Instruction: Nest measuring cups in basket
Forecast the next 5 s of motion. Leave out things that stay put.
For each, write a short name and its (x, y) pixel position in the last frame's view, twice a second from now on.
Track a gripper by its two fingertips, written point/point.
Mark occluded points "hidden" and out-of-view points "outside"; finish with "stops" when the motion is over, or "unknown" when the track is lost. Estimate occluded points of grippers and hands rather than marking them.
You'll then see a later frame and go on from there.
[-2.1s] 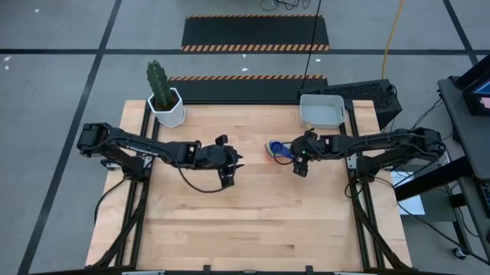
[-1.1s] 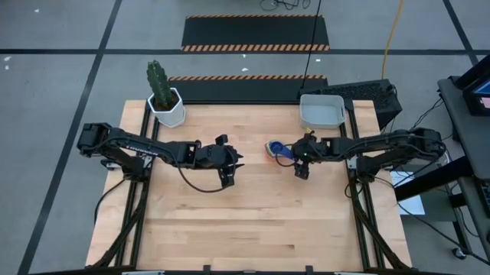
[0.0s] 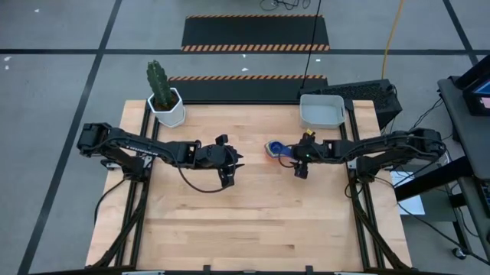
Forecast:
dark blue measuring cup: (281, 149) (281, 148) (280, 148) hidden (322, 149) stops
green measuring cup: (278, 149) (277, 148) (280, 142) (284, 128) (276, 123) stops
yellow measuring cup: (277, 150) (277, 149) (280, 143) (287, 129) (282, 118) stops
light blue measuring cup: (277, 150) (277, 150) (280, 146) (288, 137) (290, 133) (302, 114) (317, 105) (312, 108) (312, 110) (306, 117) (308, 117)
orange measuring cup: (276, 154) (275, 154) (278, 150) (285, 144) (288, 140) (300, 119) (313, 111) (309, 114) (309, 115) (305, 121) (306, 121)
gray plastic basket: (322, 111) (322, 111) (322, 111) (322, 111) (322, 111) (322, 111) (320, 112) (311, 115) stops
robot's left gripper: (243, 157)/(244, 164) (243, 157)/(244, 164) (244, 151)/(245, 158) (244, 153)/(245, 160) (244, 151)/(245, 158) (244, 149)/(245, 156) stops
robot's right gripper: (289, 161)/(292, 149) (289, 156)/(291, 148) (291, 151)/(292, 146) (300, 138)/(301, 137) (301, 137)/(301, 136) (318, 114)/(318, 113) (326, 111)/(327, 111) (321, 112)/(321, 111) (322, 114)/(323, 111) (321, 122)/(325, 116) (322, 121)/(328, 113)

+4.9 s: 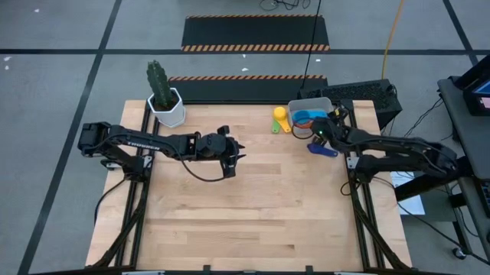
yellow measuring cup: (282, 118) (282, 118) (282, 118) (282, 118) (282, 118) (281, 111) (291, 110) (302, 110) (308, 112) (312, 113) (315, 111)
robot's left gripper: (244, 148)/(245, 154) (243, 135)/(244, 142) (242, 139)/(244, 146) (237, 146)/(239, 152) (239, 145)/(241, 152) (240, 145)/(241, 152) (241, 149)/(242, 155) (245, 159)/(245, 166) (245, 167)/(245, 174) (245, 170)/(245, 178) (244, 172)/(243, 179)
robot's right gripper: (321, 121)/(327, 113) (306, 126)/(313, 117) (284, 135)/(285, 125) (288, 133)/(287, 126) (286, 132)/(286, 129) (283, 123)/(283, 123) (297, 120)/(297, 120) (315, 114)/(315, 114) (318, 118)/(318, 118) (320, 116)/(320, 116) (324, 114)/(325, 114)

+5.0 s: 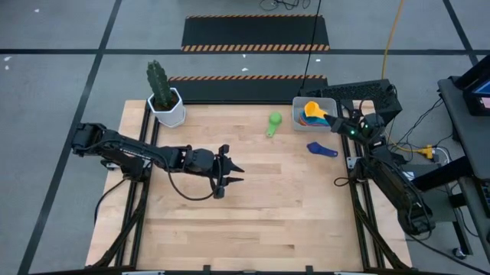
robot's left gripper: (244, 172)/(243, 179) (244, 172)/(244, 179) (245, 164)/(245, 171) (247, 152)/(248, 159) (247, 148)/(248, 155) (246, 149)/(247, 156) (246, 149)/(247, 156) (252, 140)/(254, 147) (250, 136)/(251, 143) stops
robot's right gripper: (324, 114)/(324, 114) (326, 114)/(329, 114) (315, 123)/(318, 120) (313, 140)/(315, 139) (322, 133)/(322, 132) (325, 124)/(325, 124) (321, 121)/(321, 121) (297, 132)/(297, 131) (271, 139)/(273, 134) (267, 138)/(268, 133) (269, 131)/(269, 131)

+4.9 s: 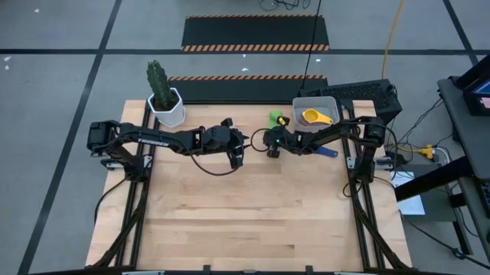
green measuring cup: (275, 121) (282, 115) (301, 110) (307, 109) (310, 109) (314, 110) (316, 109) (316, 113) stops
robot's left gripper: (249, 138)/(250, 145) (250, 140)/(251, 147) (256, 147)/(256, 154) (257, 149)/(258, 156) (257, 154)/(258, 161) (258, 154)/(258, 161) (259, 153)/(259, 161) (259, 153)/(260, 161) (259, 153)/(260, 161) (259, 151)/(259, 158) (259, 147)/(260, 155)
robot's right gripper: (269, 131)/(269, 131) (274, 123)/(274, 123) (299, 116)/(299, 116) (313, 110)/(313, 110) (317, 107)/(317, 107) (322, 106)/(322, 106) (326, 108)/(326, 108) (324, 111)/(325, 111) (324, 111)/(326, 112) (325, 104)/(327, 104) (328, 104)/(329, 104)

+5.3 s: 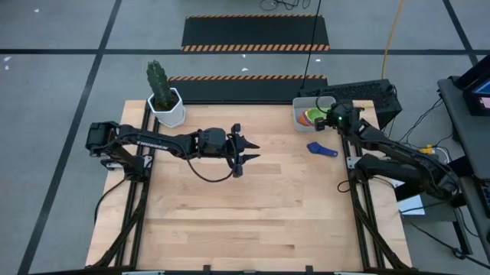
robot's right gripper: (328, 110)/(328, 110) (328, 109)/(328, 109) (317, 110)/(318, 109) (323, 115)/(325, 108) (323, 110)/(324, 105) (324, 108)/(324, 108) (328, 105)/(328, 104) (325, 112)/(327, 104) (325, 106)/(325, 102) (328, 100)/(328, 100) (326, 104)/(326, 104)

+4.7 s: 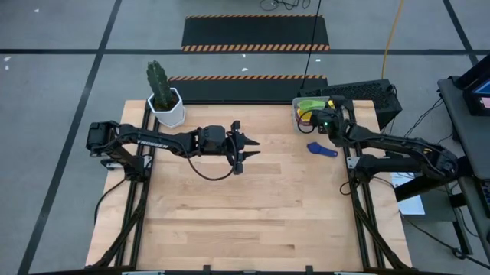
green measuring cup: (312, 105) (312, 110) (311, 112) stops
robot's right gripper: (327, 102)/(327, 102) (325, 105)/(325, 105) (326, 109)/(327, 105) (330, 115)/(335, 105) (332, 116)/(339, 106) (330, 149)/(333, 137) (335, 157)/(339, 145) (339, 159)/(342, 148) (335, 161)/(337, 150) (336, 157)/(336, 155) (327, 159)/(327, 159)

